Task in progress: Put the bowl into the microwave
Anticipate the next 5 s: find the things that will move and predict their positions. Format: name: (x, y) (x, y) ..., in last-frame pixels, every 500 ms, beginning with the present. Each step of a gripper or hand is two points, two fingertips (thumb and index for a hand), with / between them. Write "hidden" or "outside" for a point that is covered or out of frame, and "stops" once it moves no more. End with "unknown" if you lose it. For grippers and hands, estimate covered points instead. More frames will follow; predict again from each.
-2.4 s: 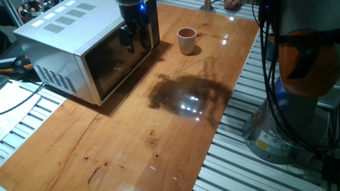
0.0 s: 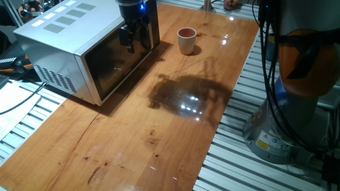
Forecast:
black robot gripper: (131, 52)/(143, 41) (134, 51)/(145, 43) (136, 44)/(146, 37) (140, 29)/(148, 22) (143, 14)/(150, 6) (145, 7)/(151, 2) (143, 8)/(150, 2) (143, 8)/(150, 2) (143, 7)/(150, 2) (143, 8)/(150, 2) (142, 11)/(149, 4)

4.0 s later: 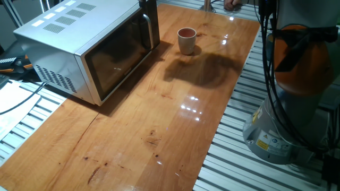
black robot gripper: (143, 7)/(150, 2) (143, 8)/(150, 2) (142, 11)/(149, 4) (142, 11)/(149, 4) (143, 11)/(150, 4) (144, 14)/(151, 7) (145, 20)/(151, 13) stops

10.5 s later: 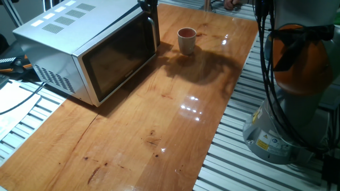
black robot gripper: (148, 13)/(154, 7) (146, 10)/(153, 4) (143, 9)/(150, 3) (138, 9)/(145, 4) (136, 8)/(143, 3) (135, 8)/(142, 3) (136, 8)/(143, 3) (137, 8)/(143, 3) (136, 9)/(143, 4) stops

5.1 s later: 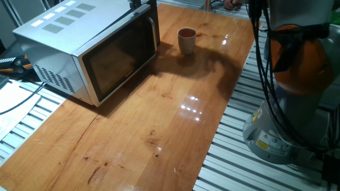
silver microwave: (87, 48) (87, 48) (87, 48) (87, 48) (87, 48) (87, 48) (87, 48) (87, 48) (84, 48) (82, 47) (80, 47)
dark glass microwave door: (118, 57) (118, 57) (118, 57) (118, 57) (118, 57) (118, 57) (118, 57) (117, 57) (113, 57) (110, 57) (107, 57)
black robot gripper: (134, 11)/(141, 5) (132, 12)/(139, 7) (131, 13)/(138, 8) (132, 13)/(138, 8) (134, 13)/(140, 8) (135, 12)/(141, 7) (135, 11)/(141, 7) (133, 11)/(140, 7) (127, 13)/(134, 9) (121, 15)/(129, 12) (116, 16)/(124, 13)

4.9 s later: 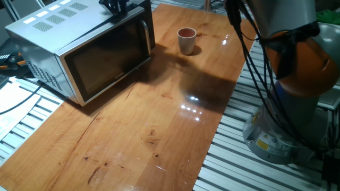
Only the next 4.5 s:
black robot gripper: (116, 16)/(124, 13) (116, 16)/(124, 13) (116, 16)/(124, 13) (116, 16)/(124, 13) (117, 16)/(124, 14) (120, 16)/(126, 14) (123, 17)/(128, 15) stops
human hand on the right: (233, 6)/(229, 9) (233, 6)/(229, 9) (233, 6)/(229, 9) (232, 6)/(228, 10) (229, 9)/(224, 13) (227, 10)/(223, 15) (225, 11)/(222, 16) stops

